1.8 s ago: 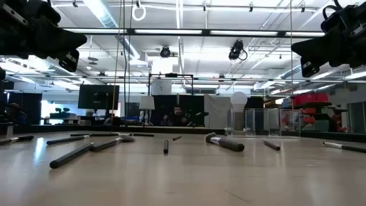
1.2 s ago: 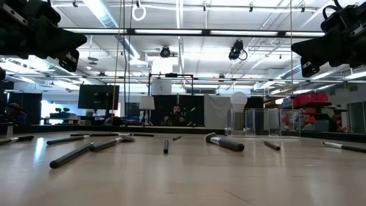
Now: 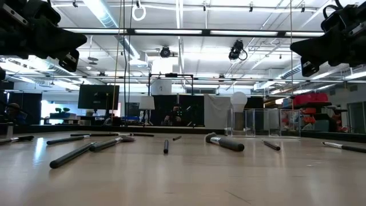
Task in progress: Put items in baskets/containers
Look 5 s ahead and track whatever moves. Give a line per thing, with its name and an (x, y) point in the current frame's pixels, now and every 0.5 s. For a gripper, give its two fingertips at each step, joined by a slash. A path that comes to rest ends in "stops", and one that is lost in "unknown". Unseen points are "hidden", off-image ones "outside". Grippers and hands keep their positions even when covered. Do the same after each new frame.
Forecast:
robot's right gripper: (292, 47)/(291, 47) (283, 40)/(282, 41) (268, 73)/(268, 74) (275, 94)/(275, 96) (256, 100)/(258, 113) (249, 123)/(267, 125) (251, 143)/(268, 143) (254, 150)/(262, 149) (249, 150)/(254, 149) (249, 156)/(256, 153) (246, 157)/(251, 156)

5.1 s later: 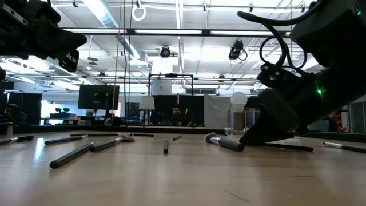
thin black makeup brush: (272, 145) (271, 138) (269, 131) (262, 115) (233, 34) hidden hidden hidden hidden hidden (213, 58)
robot's left gripper: (84, 40)/(84, 40) (84, 40)/(84, 40) (84, 40)/(84, 40) (84, 40)/(84, 40) (86, 23)/(86, 23) (111, 21)/(104, 15) (187, 11)/outside outside outside outside (200, 25)/(201, 24)
robot's right gripper: (248, 157)/(252, 156) (250, 157)/(251, 157) (250, 145)/(251, 145) (236, 112)/(236, 112) (208, 29)/(208, 30) outside outside outside outside (209, 2)/(209, 7) (225, 31)/(227, 44)

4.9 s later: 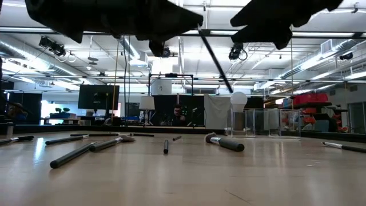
thin black makeup brush: (213, 57) (213, 65) (213, 73) (232, 79) (257, 86) (256, 110) (253, 118) stops
robot's left gripper: (201, 20)/(201, 19) (200, 32)/(200, 31) (199, 33)/(199, 31) (173, 60)/(172, 53) stops
robot's right gripper: (231, 27)/(232, 41) (192, 58)/(199, 61) (195, 61)/(196, 61) (237, 42)/(237, 42) (252, 77)/(253, 77) (250, 100)/(251, 100) (248, 107)/(252, 108) (246, 88)/(252, 90) (240, 32)/(241, 33) (232, 49)/(232, 49) (212, 103)/(222, 108)

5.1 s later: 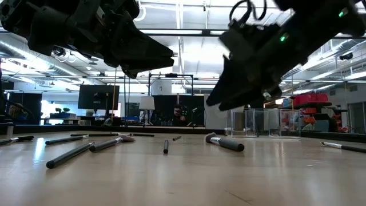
thick powder brush: (225, 142) (232, 142) (239, 142) hidden hidden hidden hidden hidden (198, 26) (198, 40) (199, 62)
robot's left gripper: (174, 62)/(172, 55) (173, 63)/(172, 55) (173, 63)/(172, 55) (171, 57)/(166, 50) outside outside outside outside outside (185, 29)/(185, 27) (187, 43)/(186, 42)
robot's right gripper: (208, 106)/(220, 111) (218, 153)/(227, 151) (230, 159)/(232, 158) (226, 100)/(228, 101) outside outside outside outside outside (199, 38)/(202, 55) (176, 64)/(182, 71)

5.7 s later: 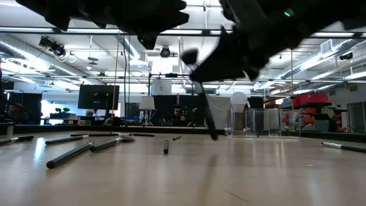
thick powder brush: (201, 94) (237, 88) (272, 81) (283, 102) (285, 115) (286, 118) stops
robot's left gripper: (187, 19)/(184, 8) (179, 50)/(174, 39) (185, 62)/(181, 54) (185, 61)/(182, 53) (185, 61)/(182, 53) (185, 61)/(182, 53) (185, 61)/(182, 53) (186, 61)/(182, 52) (180, 55)/(173, 42) (173, 48)/(163, 34) (177, 51)/(169, 39)
robot's right gripper: (193, 80)/(194, 81) (251, 43)/(252, 44) (274, 60)/(275, 61) (279, 94)/(280, 95) (281, 105)/(283, 106) (279, 104)/(286, 107) (263, 60)/(267, 65) (258, 47)/(259, 47) (339, 96)/(339, 96) (347, 134)/(360, 134) (332, 157)/(340, 155)

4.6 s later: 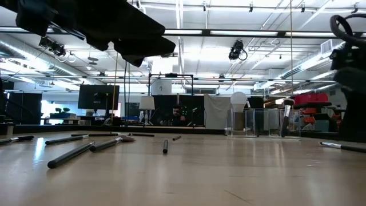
medium black and silver makeup brush: (345, 147) (342, 147) (336, 148) (335, 148) hidden hidden hidden hidden (228, 27) (217, 50) (207, 73)
robot's left gripper: (174, 49)/(164, 35) (177, 51)/(168, 39) (173, 48)/(163, 34) (172, 54)/(161, 42) (179, 26)/(164, 13) outside outside outside outside (199, 21)/(199, 20) (203, 27)/(203, 27)
robot's right gripper: (340, 140)/(356, 140) (331, 158)/(337, 156) (329, 158)/(329, 158) (305, 131)/(305, 131) (252, 25)/(252, 25) outside outside outside outside (214, 36)/(216, 48) (193, 53)/(196, 58)

